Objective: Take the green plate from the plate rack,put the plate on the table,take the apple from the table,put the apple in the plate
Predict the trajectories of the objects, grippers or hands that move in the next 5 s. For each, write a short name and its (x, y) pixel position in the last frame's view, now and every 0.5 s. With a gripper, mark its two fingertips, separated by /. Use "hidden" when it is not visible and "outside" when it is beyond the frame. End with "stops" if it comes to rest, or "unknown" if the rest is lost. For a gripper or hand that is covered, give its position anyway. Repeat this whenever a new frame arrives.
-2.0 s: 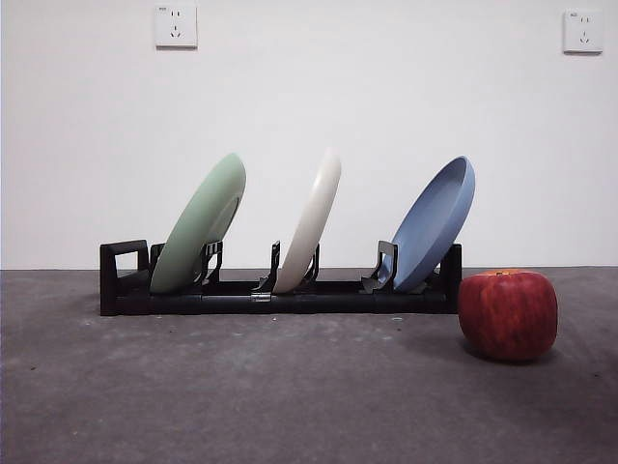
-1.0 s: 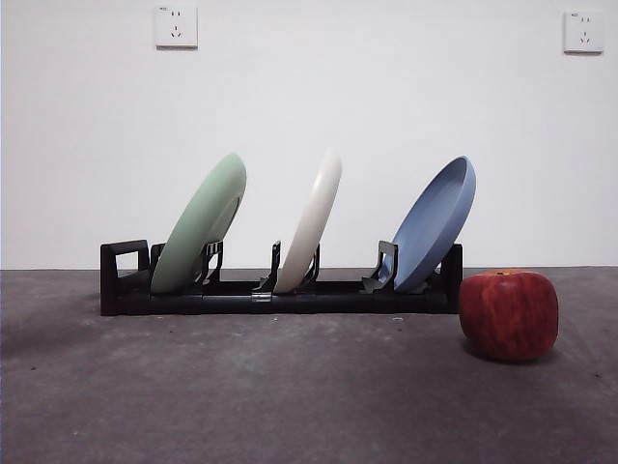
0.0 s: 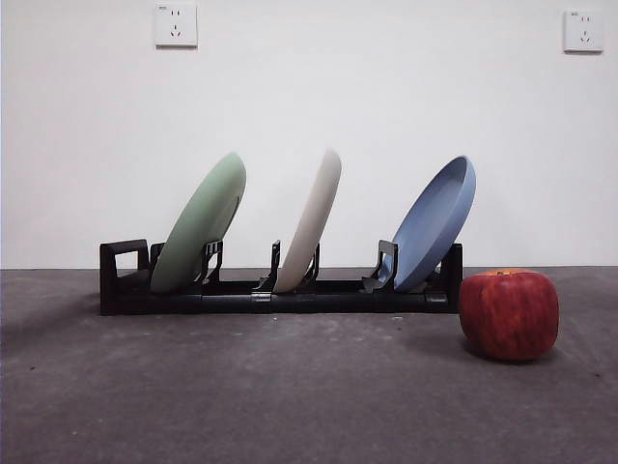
green plate: (199, 223) (199, 223) (199, 223) (199, 223) (201, 219) (203, 111) hidden hidden (99, 141) (255, 251) (300, 325)
left gripper: outside (177, 41)/(210, 11) (201, 99)/(236, 81) (215, 162)/(251, 154) (227, 171)/(247, 171) outside outside outside (153, 76)/(162, 83) (316, 229)/(325, 242) (356, 337)/(363, 352)
right gripper: outside (430, 0)/(494, 37) (430, 0)/(494, 37) (432, 0)/(498, 38) (434, 0)/(501, 39) (435, 0)/(501, 39) (437, 2)/(505, 42) (446, 9)/(517, 50) (449, 11)/(521, 53) stops

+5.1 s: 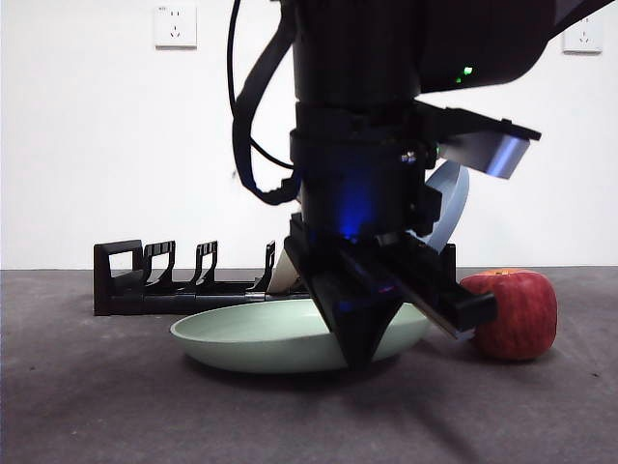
green plate: (300, 335) (297, 348) stops
red apple: (508, 315) (508, 315) (508, 315) (508, 315) (508, 315) (508, 315) (516, 306) (354, 141) (294, 209) (294, 315) (290, 315)
left gripper: (353, 354)/(360, 368) (331, 367)/(362, 413) (333, 161)/(370, 171) outside outside outside outside outside outside outside outside
right gripper: (452, 13)/(526, 53) (453, 13)/(527, 53) (458, 17)/(531, 55) (485, 82)/(567, 113) (490, 204)/(578, 218) (459, 271)/(548, 280) (470, 307)/(556, 299) (309, 124)/(391, 158) (246, 208)/(334, 208) (247, 324)/(331, 304) (239, 297)/(332, 285)

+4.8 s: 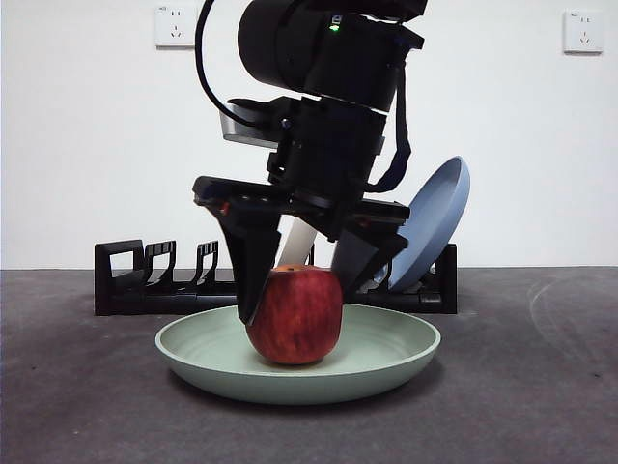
right gripper: (247, 324)/(332, 304) (226, 248)/(331, 251) (244, 27)/(345, 66) outside outside outside outside outside outside outside outside

